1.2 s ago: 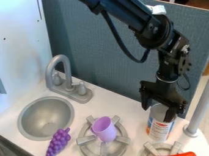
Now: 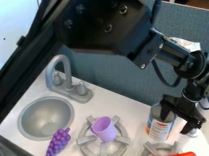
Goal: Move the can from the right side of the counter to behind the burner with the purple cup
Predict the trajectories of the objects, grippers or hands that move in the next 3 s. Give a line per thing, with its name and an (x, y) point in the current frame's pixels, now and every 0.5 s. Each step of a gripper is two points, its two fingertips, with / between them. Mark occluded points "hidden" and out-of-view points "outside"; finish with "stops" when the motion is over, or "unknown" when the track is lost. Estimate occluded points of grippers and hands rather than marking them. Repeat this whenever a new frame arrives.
tin can with white and blue label: (161, 123) (159, 122) (153, 119) (138, 110) (128, 103) (127, 101) (127, 101)
black robot gripper: (162, 120)/(182, 133) (157, 117)/(175, 131) (148, 113)/(165, 126) (133, 104)/(149, 116) (121, 88)/(137, 98) (114, 85)/(131, 94) (111, 89)/(129, 98)

